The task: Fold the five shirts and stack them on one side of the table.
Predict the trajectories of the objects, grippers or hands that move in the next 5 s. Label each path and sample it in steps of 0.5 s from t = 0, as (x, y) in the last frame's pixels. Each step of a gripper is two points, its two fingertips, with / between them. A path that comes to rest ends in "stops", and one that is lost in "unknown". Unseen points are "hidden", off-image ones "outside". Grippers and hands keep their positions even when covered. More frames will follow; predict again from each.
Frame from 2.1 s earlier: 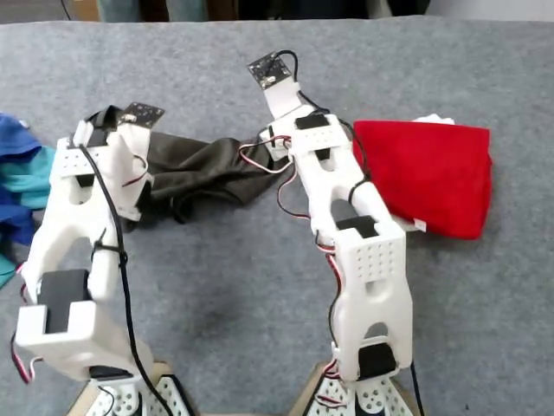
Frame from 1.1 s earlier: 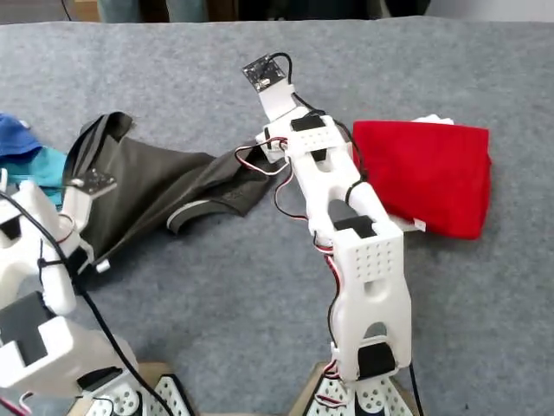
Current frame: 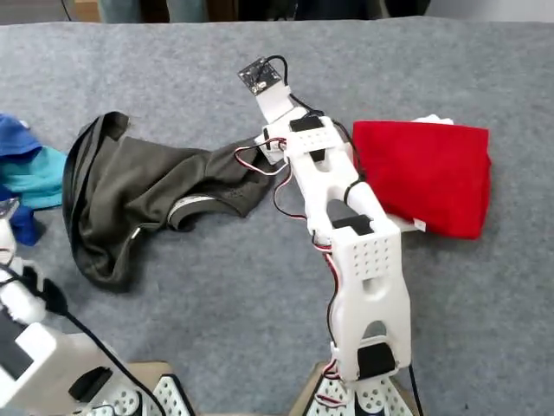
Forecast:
left gripper: (64, 310)/(38, 317) (89, 257)/(60, 264) (97, 248)/(68, 256) (92, 229)/(69, 237) (67, 196)/(58, 202) (55, 201)/(39, 214) (87, 231)/(57, 253) (98, 238)/(69, 266) (101, 240)/(77, 269) (100, 246)/(86, 262) (99, 251)/(94, 256)
right gripper: (271, 166)/(294, 155) (264, 160)/(290, 151) (264, 150)/(278, 144) (264, 143)/(270, 140) (264, 143)/(269, 140) (264, 143)/(269, 140) (264, 143)/(269, 140) (264, 143)/(269, 140) (264, 143)/(269, 140) (264, 143)/(269, 140) (264, 138)/(269, 135)

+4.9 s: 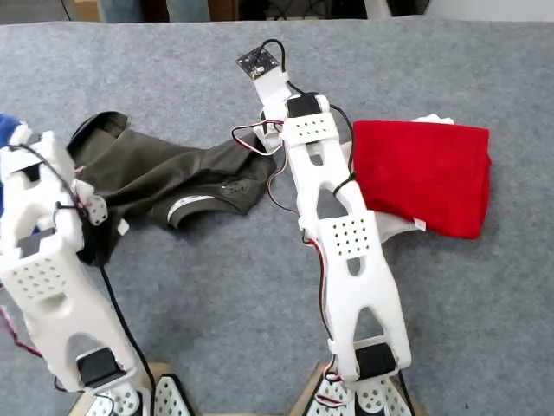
dark olive T-shirt: (151, 181) (155, 168) (159, 155) (193, 167) (234, 185) (254, 193) (270, 198) (277, 227) (212, 221) (212, 192) (216, 203)
left gripper: (99, 251)/(94, 256) outside outside outside outside outside outside outside (9, 156)/(3, 157) (54, 102)/(48, 104) (80, 146)/(75, 147)
right gripper: (264, 143)/(269, 140) (263, 117)/(268, 114) (262, 91)/(267, 88) (335, 54)/(345, 50) (427, 15)/(443, 8) (453, 12)/(467, 7) (461, 19)/(472, 15) (506, 66)/(517, 62) (295, 29)/(302, 24) (255, 22)/(261, 19) (265, 65)/(271, 63)

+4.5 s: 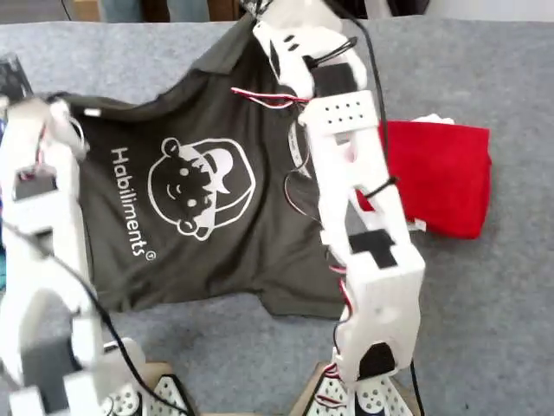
dark olive T-shirt: (212, 192) (216, 203) (220, 214) (221, 223) (221, 230) (221, 236) (219, 238) (215, 239) (214, 241) (216, 244) (216, 245)
left gripper: (54, 102)/(48, 104) (80, 146)/(75, 147) (107, 190)/(102, 191) (105, 225)/(100, 226) (95, 259)/(90, 260) (95, 274)/(90, 276) (90, 274)/(84, 275) (80, 280)/(75, 282) (96, 291)/(84, 295) (61, 267)/(33, 274) (83, 216)/(50, 221)
right gripper: (255, 22)/(261, 19) (265, 65)/(271, 63) (276, 109)/(281, 107) (300, 168)/(305, 165) (328, 230)/(333, 227) (342, 279)/(347, 276) (342, 292)/(347, 289) (340, 293)/(346, 289) (340, 293)/(347, 287) (342, 292)/(360, 276) (318, 243)/(341, 225)

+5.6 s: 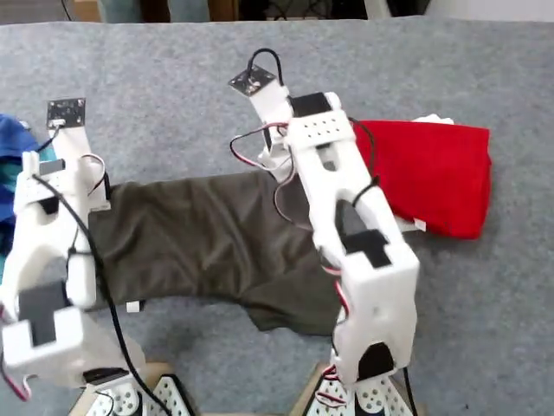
left gripper: (106, 202)/(76, 208) (102, 205)/(80, 211) (88, 185)/(63, 192) (97, 199)/(74, 208) (84, 177)/(60, 186) (94, 221)/(70, 228) (100, 254)/(78, 261) (95, 248)/(73, 255) (98, 245)/(75, 252) stops
right gripper: (281, 184)/(306, 171) (306, 182)/(330, 172) (306, 162)/(330, 153) (316, 185)/(340, 176) (318, 159)/(342, 150) (324, 197)/(347, 187) (330, 226)/(351, 215) (329, 220)/(351, 208) (319, 269)/(334, 251) (308, 317)/(318, 294) (300, 320)/(303, 313)

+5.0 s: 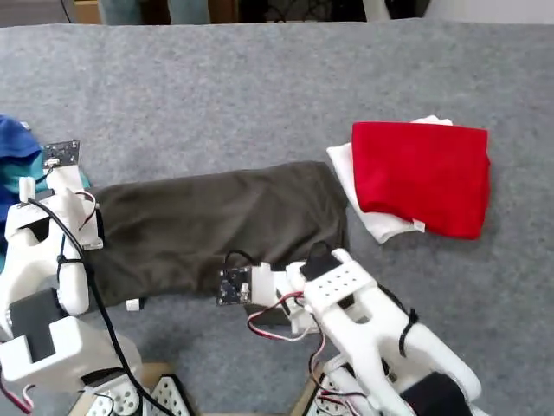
dark olive T-shirt: (216, 244) (214, 242) (204, 232) (199, 229) stops
right gripper: (300, 320)/(303, 313) (297, 297)/(299, 291) (286, 244)/(289, 238) (277, 216)/(282, 210) (279, 201)/(293, 188) (285, 213)/(304, 196) (286, 221)/(303, 205) (284, 216)/(297, 203) (281, 211)/(291, 200) (285, 210)/(294, 200) (281, 216)/(290, 206)

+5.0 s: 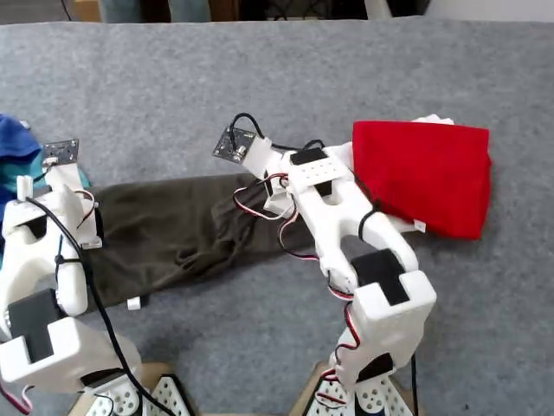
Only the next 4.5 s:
dark olive T-shirt: (198, 229) (198, 229) (198, 229) (196, 228) (189, 226) (197, 223) (226, 221) (245, 218) stops
left gripper: (100, 242)/(77, 248) (78, 217)/(51, 229) (86, 230)/(52, 246) (88, 235)/(63, 248) (76, 214)/(69, 219) (111, 188)/(105, 190) (203, 189)/(197, 188) (284, 189)/(278, 186) (288, 176)/(275, 172) (223, 130)/(200, 127)
right gripper: (281, 216)/(290, 206) (291, 196)/(302, 185) (301, 201)/(311, 189) (303, 205)/(313, 192) (313, 183)/(324, 170) (363, 138)/(376, 127) (439, 124)/(454, 117) (483, 130)/(499, 126) (471, 128)/(486, 123) (422, 118)/(436, 110)

